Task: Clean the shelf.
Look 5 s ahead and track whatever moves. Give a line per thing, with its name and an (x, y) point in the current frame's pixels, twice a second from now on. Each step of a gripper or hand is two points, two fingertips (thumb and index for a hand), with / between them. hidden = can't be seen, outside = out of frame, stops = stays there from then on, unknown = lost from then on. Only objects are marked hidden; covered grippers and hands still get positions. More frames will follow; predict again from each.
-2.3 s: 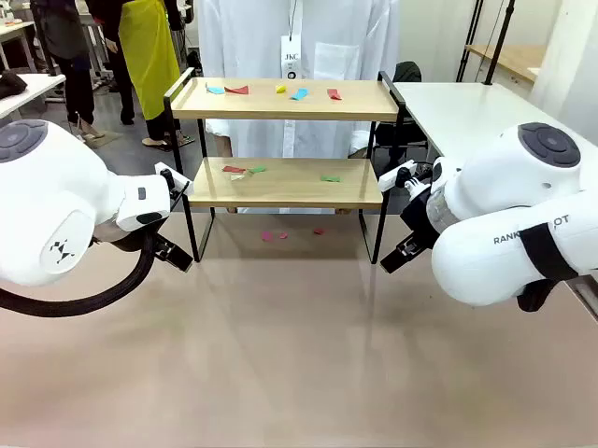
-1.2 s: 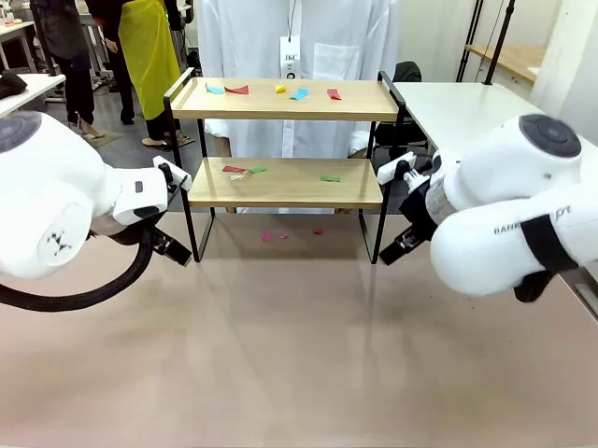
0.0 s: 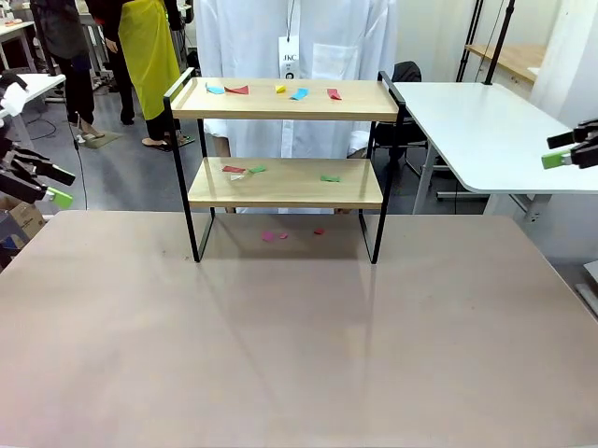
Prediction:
hand on the left: (235, 203)/(232, 212) (235, 203)/(232, 212) (235, 203)/(232, 212) (236, 203)/(233, 212) (236, 203)/(234, 212) (236, 203)/(234, 212) (235, 203)/(233, 212) (235, 203)/(233, 212) (188, 149)/(180, 158) (149, 105)/(137, 116) (148, 110)/(135, 120)
robot's left gripper: (71, 203)/(75, 181) (67, 204)/(70, 183) (56, 206)/(65, 190) (41, 190)/(60, 175) (40, 177)/(57, 162) (36, 173)/(55, 158) stops
robot's right gripper: (548, 145)/(542, 161) (548, 154)/(544, 169) (551, 156)/(549, 171) (551, 165)/(556, 179) (561, 148)/(568, 160) (565, 143)/(572, 155) stops

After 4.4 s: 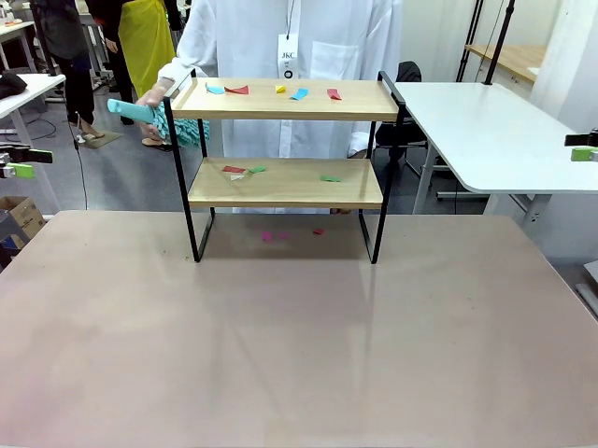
teal microfiber duster: (163, 123) (161, 126) (160, 129) (159, 133) (155, 131) (154, 128) (153, 128) (152, 127) (151, 127) stops
hand on the left: (149, 105)/(137, 116) (148, 109)/(135, 119) (146, 114)/(134, 123) (145, 119)/(132, 127) (141, 119)/(129, 130) (141, 120)/(129, 131) (140, 121)/(128, 131) (139, 121)/(127, 132) (136, 121)/(125, 132) (133, 122)/(123, 133) (131, 122)/(120, 133)
hand on the right: (333, 204)/(334, 214) (336, 204)/(338, 214) (340, 204)/(342, 214) (344, 204)/(346, 214) (335, 204)/(335, 214) stops
robot's left gripper: (35, 174)/(54, 158) (35, 174)/(54, 158) (35, 174)/(54, 158) (35, 174)/(54, 158) (53, 116)/(59, 111) (86, 74)/(70, 74) (98, 96)/(64, 88) (101, 106)/(66, 97) (122, 127)/(84, 116) (127, 151)/(87, 140) (128, 156)/(91, 146)

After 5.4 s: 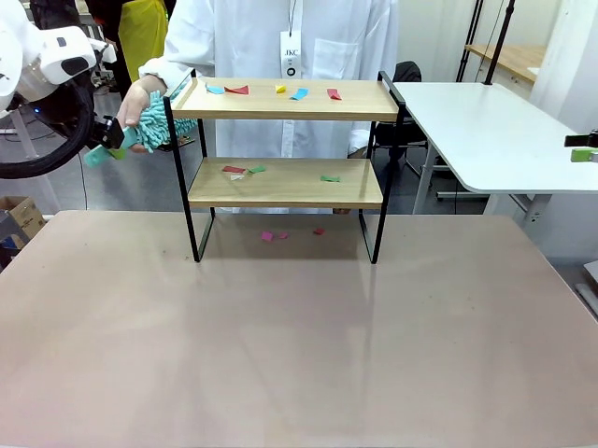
teal microfiber duster: (147, 127) (142, 127) (136, 127) (138, 128) (120, 139) (95, 178) (70, 224) (54, 254) stops
hand on the left: (130, 123)/(120, 133) (115, 113)/(112, 128) (101, 103)/(105, 123) (200, 165)/(194, 180) (232, 197)/(227, 207) (234, 201)/(230, 211) (234, 201)/(230, 210) (235, 199)/(231, 209) (253, 184)/(248, 193) (309, 144)/(300, 159) (326, 146)/(314, 169)
robot's left gripper: (115, 154)/(108, 152) (109, 154)/(104, 153) (104, 153)/(99, 152) (107, 155)/(101, 154) (85, 157)/(79, 156) outside outside outside stops

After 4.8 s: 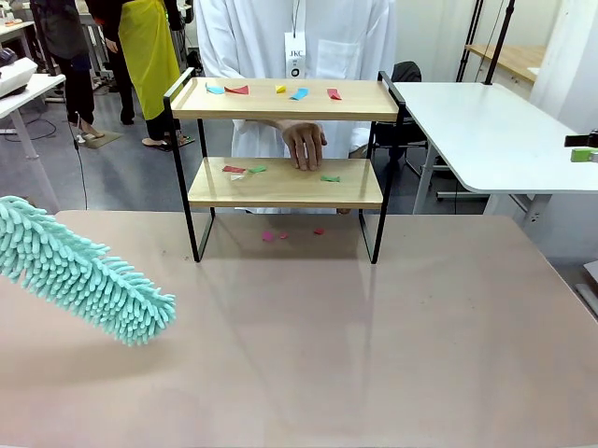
teal microfiber duster: (54, 259) (54, 259) (59, 257) (70, 253) (127, 245) (226, 216) (272, 195) (297, 185) (320, 176) (347, 170) (344, 173)
hand on the left: (325, 144)/(314, 169) (326, 148)/(315, 170) (327, 151)/(315, 170) (328, 151)/(315, 170) (327, 151)/(315, 170) (324, 146)/(315, 162) (299, 145)/(291, 161) outside outside outside outside
hand on the right: (338, 204)/(339, 214) (348, 201)/(349, 211) (353, 201)/(353, 211) (349, 203)/(350, 212) (343, 204)/(344, 214) (337, 204)/(338, 214) (336, 204)/(337, 214) (335, 204)/(336, 214) (335, 204)/(335, 214) outside outside
robot's left gripper: outside outside outside outside outside (114, 227)/(114, 225) (202, 226)/(198, 225) (219, 228)/(214, 228) (284, 215)/(277, 216) (335, 208)/(328, 211) (343, 215)/(337, 217)

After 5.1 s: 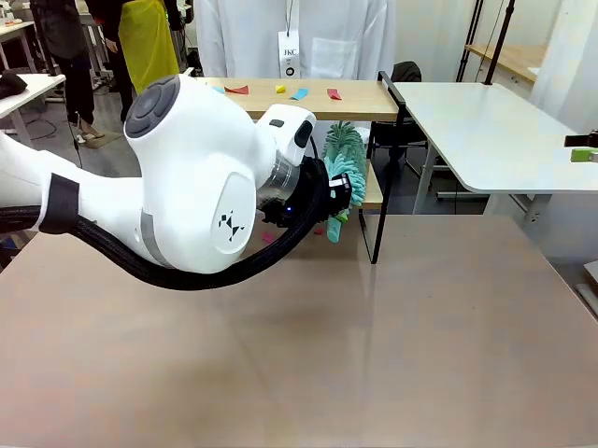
teal microfiber duster: (342, 174) (336, 177) (318, 175) (290, 172) (243, 169) hidden (193, 165) (205, 165) (230, 172) (249, 201) (206, 238)
robot's left gripper: (344, 216)/(338, 219) (339, 221)/(333, 224) (338, 221)/(332, 224) (294, 214)/(288, 217) (225, 212)/(218, 213) (184, 196)/(176, 196) (189, 199)/(181, 199) (199, 205)/(191, 204) (185, 209)/(178, 206) (161, 226)/(157, 222) (94, 252)/(93, 247)

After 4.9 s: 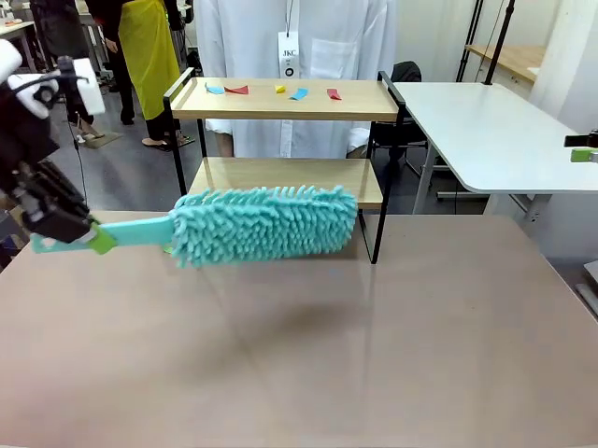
teal microfiber duster: (224, 229) (135, 276) (106, 292) (102, 290) (102, 290) (102, 290) (102, 290) (102, 290) (102, 290) (115, 290) (192, 316)
hand on the left: (236, 197)/(232, 206) (236, 197)/(232, 206) (236, 197)/(232, 206) (238, 197)/(233, 206) (244, 195)/(238, 205) (294, 189)/(288, 203) (312, 204)/(309, 224) stops
hand on the right: (336, 204)/(337, 214) (336, 204)/(337, 214) (337, 204)/(338, 214) (337, 204)/(338, 214) (338, 204)/(339, 214) (341, 204)/(342, 214) (347, 202)/(348, 211) (353, 200)/(354, 209) (355, 203)/(356, 212) (351, 203)/(352, 213) (346, 204)/(347, 214)
robot's left gripper: (108, 245)/(107, 239) (1, 270)/(2, 263) outside outside outside outside outside outside outside outside (56, 316)/(56, 310)

